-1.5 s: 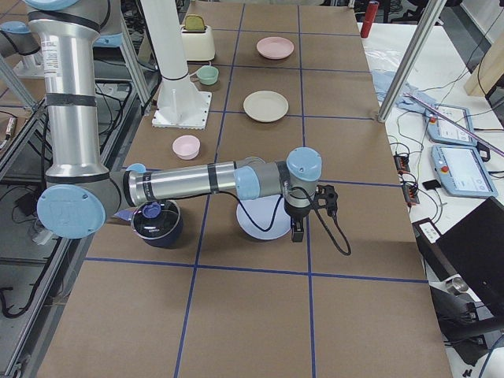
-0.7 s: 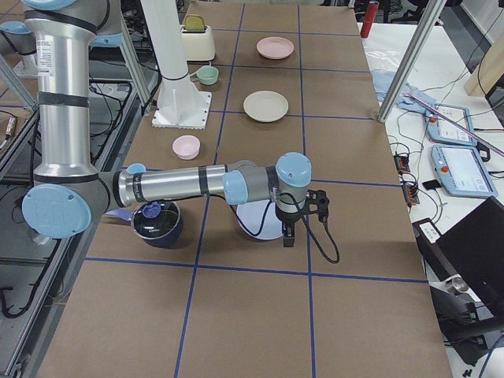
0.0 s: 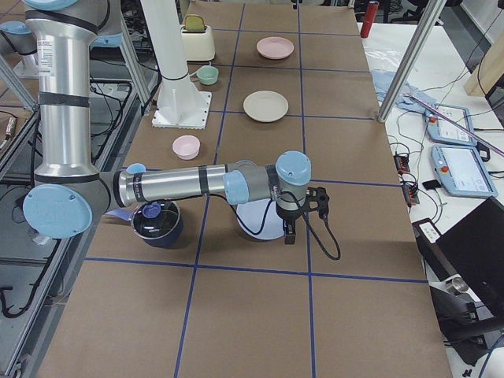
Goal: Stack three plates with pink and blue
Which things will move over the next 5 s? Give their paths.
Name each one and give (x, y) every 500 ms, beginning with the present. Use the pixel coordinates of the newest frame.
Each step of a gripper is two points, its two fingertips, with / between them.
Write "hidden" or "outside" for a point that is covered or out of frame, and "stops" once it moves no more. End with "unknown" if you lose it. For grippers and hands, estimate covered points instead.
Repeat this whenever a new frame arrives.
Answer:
pink plate: (275, 48) (275, 48) (275, 48) (275, 48) (275, 48) (277, 52) (280, 59) (281, 69) (273, 87) (265, 104) (265, 104)
left gripper (near arm): (289, 244)/(289, 240) (287, 244)/(287, 240) (285, 243)/(285, 239) (283, 240)/(283, 236) (282, 237)/(282, 233) (282, 234)/(282, 230) (283, 231)/(283, 227) (283, 229)/(283, 225) (281, 228)/(281, 224) (279, 227)/(279, 223) (277, 237)/(277, 231)
right gripper (far arm): (295, 9)/(295, 6) (293, 20)/(293, 17) (290, 30)/(290, 27) (286, 35)/(286, 32) (282, 39)/(282, 36) (281, 44)/(281, 42) (281, 50)/(281, 48) (279, 58)/(280, 56) (271, 72)/(271, 70) (262, 86)/(263, 83) (267, 82)/(268, 78)

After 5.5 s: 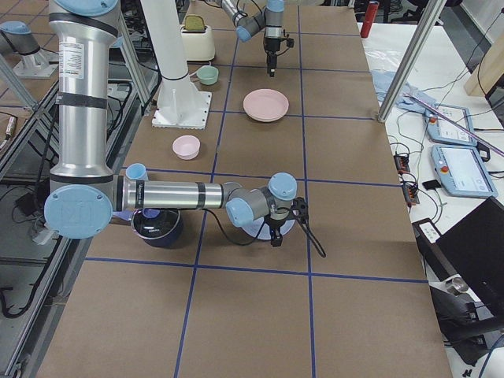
light blue plate: (266, 216) (267, 208) (268, 198) (277, 149) (277, 121) (271, 107) (266, 94) (266, 100) stops
left gripper (near arm): (276, 246)/(276, 239) (277, 238)/(277, 233) (278, 229)/(278, 225) (279, 174)/(279, 171) (272, 143)/(272, 140) (261, 124)/(262, 121) (252, 111)/(254, 108) (261, 137)/(262, 132) (269, 169)/(270, 163) (277, 209)/(278, 203) (285, 250)/(285, 243)
right gripper (far arm): (272, 77)/(272, 73) (272, 74)/(272, 70) (273, 71)/(273, 67) (277, 59)/(277, 55) (280, 54)/(280, 50) (281, 52)/(281, 49) (283, 50)/(283, 47) (282, 49)/(282, 46) (282, 49)/(282, 46) outside outside

